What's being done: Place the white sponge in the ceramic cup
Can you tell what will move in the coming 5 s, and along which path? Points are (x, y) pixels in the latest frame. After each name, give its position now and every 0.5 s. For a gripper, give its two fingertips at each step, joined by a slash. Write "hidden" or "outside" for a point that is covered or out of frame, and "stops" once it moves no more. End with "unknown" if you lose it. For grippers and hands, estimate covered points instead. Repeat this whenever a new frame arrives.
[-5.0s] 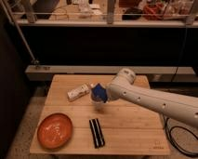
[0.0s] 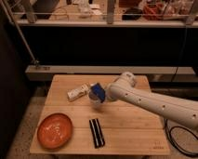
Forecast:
blue cloth: (98, 92) (98, 92) (97, 92) (96, 91) (95, 91) (94, 91) (93, 91) (92, 90) (91, 90) (91, 90) (90, 89)
translucent plastic cup: (97, 99) (95, 98) (94, 98) (93, 98) (92, 97) (91, 97) (90, 96) (89, 96) (88, 96) (87, 95) (86, 95)
robot's right gripper: (107, 97)/(107, 96) (107, 97)/(107, 96) (107, 98)/(107, 96) (106, 98)/(106, 96) (105, 98)/(105, 96) (104, 97)/(104, 96) (103, 98)/(103, 96) (101, 98)/(101, 97) (100, 98)/(100, 97) (98, 97)/(99, 96) (97, 96)/(97, 94)

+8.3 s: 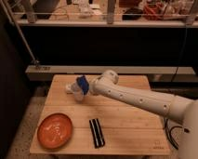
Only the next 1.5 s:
blue cloth: (83, 84) (80, 84) (77, 83) (75, 82)
robot's right gripper: (90, 90)/(90, 89) (89, 89)/(89, 87) (85, 88)/(85, 85) (84, 92)/(82, 79)

